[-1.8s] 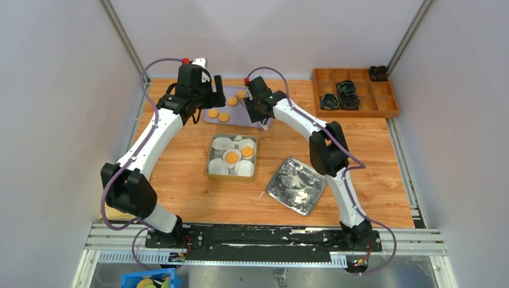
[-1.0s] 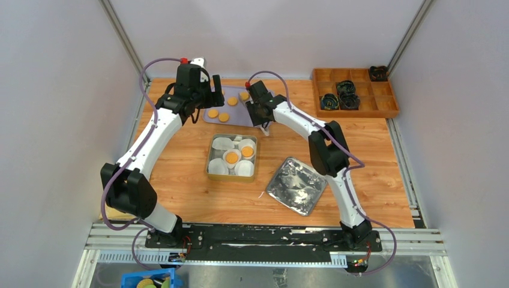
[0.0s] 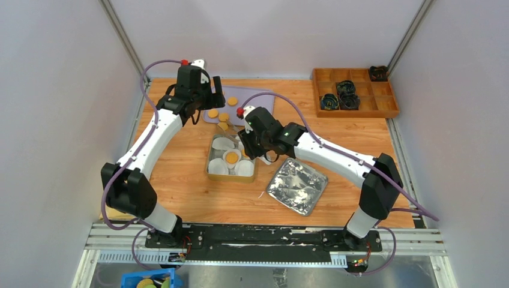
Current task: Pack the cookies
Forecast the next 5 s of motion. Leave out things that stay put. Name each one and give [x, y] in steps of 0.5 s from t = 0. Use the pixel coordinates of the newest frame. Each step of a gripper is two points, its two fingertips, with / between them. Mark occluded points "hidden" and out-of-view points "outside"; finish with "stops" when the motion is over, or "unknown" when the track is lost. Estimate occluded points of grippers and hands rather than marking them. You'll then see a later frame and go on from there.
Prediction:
round orange cookie: [223, 126] [223, 132] [222, 140] [224, 144] stops
round orange cookie: [224, 117] [224, 117] [224, 117] [224, 117] [224, 117] [224, 117] [224, 117] [224, 117] [227, 115] [235, 112] [243, 110]
metal tongs: [243, 143] [243, 149] [242, 154] [241, 156] [241, 151] [242, 142] [245, 130] [239, 127] [241, 129] [246, 126] [253, 124]
robot's right gripper: [247, 152]/[253, 148] [246, 162]/[253, 158] [246, 165]/[252, 161] [246, 166]/[253, 161] [245, 165]/[254, 159] [240, 145]/[249, 139] [248, 140]/[257, 135] [238, 135]/[247, 130] [241, 140]/[249, 134] [248, 137]/[256, 131] [255, 129]/[264, 125]

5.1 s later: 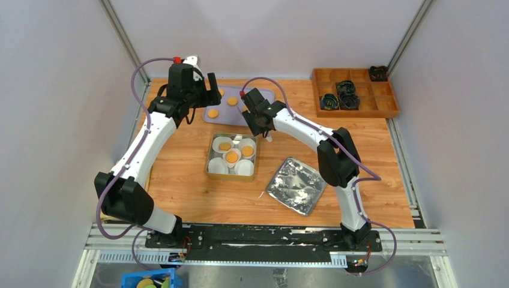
round orange cookie: [245, 110] [249, 109] [253, 104] [239, 142] [246, 161] [246, 161] [246, 167] stops
metal tongs: [255, 123] [259, 126] [267, 121] [256, 160] [264, 176] [264, 177] [264, 178] [262, 146] [253, 124] [249, 120] [246, 116]
robot's right gripper: [257, 131]/[266, 127] [262, 136]/[268, 133] [267, 131]/[274, 128] [266, 171]/[273, 166] [271, 188]/[277, 183] [270, 189]/[278, 183] [269, 190]/[278, 183] [264, 159]/[271, 154] [255, 133]/[262, 130] [248, 130]/[257, 126] [246, 123]/[252, 120]

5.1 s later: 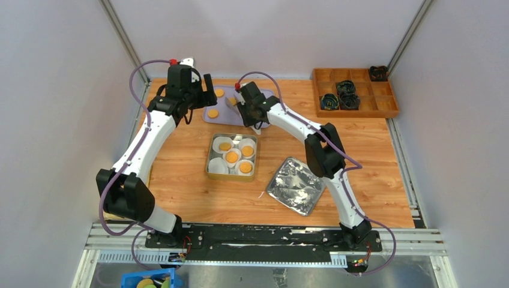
round orange cookie: [233, 100] [245, 96] [221, 140] [217, 156] [217, 163] [220, 165] [218, 169] stops
metal tongs: [245, 115] [261, 114] [243, 155] [239, 168] [240, 174] [240, 174] [239, 171] [269, 141] [291, 119] [294, 121] [296, 123]
robot's left gripper: [195, 101]/[216, 97] [195, 101]/[216, 97] [194, 100]/[215, 96] [192, 100]/[213, 96] [192, 101]/[213, 96] [191, 100]/[212, 96] [191, 100]/[213, 96] [191, 99]/[213, 95] [197, 102]/[218, 98] [197, 106]/[217, 102] [192, 112]/[214, 108]
robot's right gripper: [246, 123]/[251, 121] [261, 125]/[267, 122] [253, 165]/[258, 159] [248, 179]/[253, 173] [246, 185]/[252, 179] [246, 185]/[252, 179] [246, 182]/[251, 177] [264, 148]/[270, 144] [291, 123]/[296, 122] [292, 130]/[301, 129] [290, 121]/[307, 119]

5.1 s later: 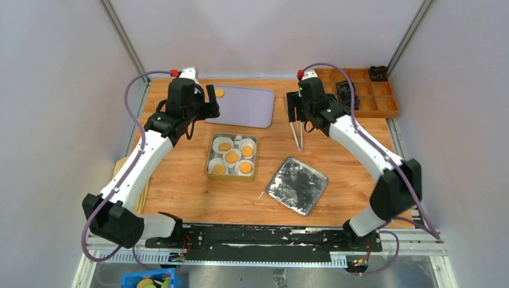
square silver tin lid: [297, 185] [297, 185] [297, 185] [297, 185] [292, 187] [285, 156] [277, 136] [276, 128] [279, 123] [282, 119] [284, 121]
robot's left gripper: [195, 109]/[218, 106] [204, 113]/[226, 111] [208, 117]/[229, 116] [211, 116]/[233, 116] [210, 117]/[231, 117] [219, 117]/[239, 118] [244, 123]/[258, 126] [256, 128]/[259, 130] [258, 116]/[259, 116] [260, 108]/[261, 108] [264, 110]/[265, 110]
robot's right gripper: [292, 114]/[309, 111] [298, 179]/[313, 175] [305, 195]/[317, 195] [312, 203]/[322, 206] [313, 205]/[313, 205] [309, 170]/[309, 170] [305, 146]/[305, 146] [303, 144]/[303, 144] [296, 139]/[306, 136] [288, 146]/[297, 140] [278, 149]/[286, 141]

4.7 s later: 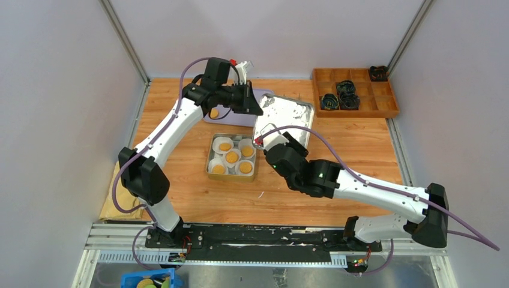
square silver tin lid: [284, 123] [284, 120] [284, 117] [279, 120] [281, 126] [297, 146] [318, 168] stops
robot's left gripper: [263, 113]/[263, 113] [264, 110]/[264, 110] [263, 105]/[263, 104] [257, 111]/[258, 111] [256, 114]/[257, 114] [253, 118]/[260, 117] [260, 120]/[269, 120] [269, 131]/[278, 133] [276, 140]/[284, 142] stops
robot's right gripper: [284, 148]/[293, 140] [275, 150]/[283, 142] [268, 159]/[274, 150] [273, 153]/[278, 148] [276, 150]/[277, 150] [285, 139]/[285, 139] [300, 143]/[316, 138] [324, 164]/[329, 164] [330, 188]/[335, 190] [341, 190]/[346, 195] [338, 186]/[342, 189]

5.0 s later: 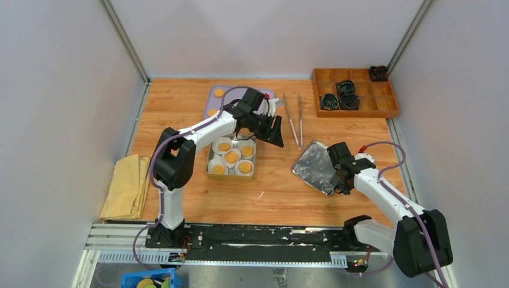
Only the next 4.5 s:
square silver tin lid: [319, 168] [318, 166] [317, 148] [311, 149] [310, 153] [314, 173] [311, 179] [311, 179] [309, 176] [308, 171]
robot's left gripper: [276, 144]/[284, 146] [275, 144]/[283, 146] [281, 134]/[290, 136] [289, 136]/[297, 138] [272, 132]/[283, 135] [272, 147]/[282, 148] stops
robot's right gripper: [338, 185]/[342, 189] [337, 187]/[337, 187] [341, 156]/[341, 156] [337, 155]/[337, 155] [337, 150]/[337, 150] [333, 144]/[333, 144] [322, 170]/[329, 173] [326, 176]/[331, 179] [333, 193]/[338, 196] [332, 187]/[332, 187]

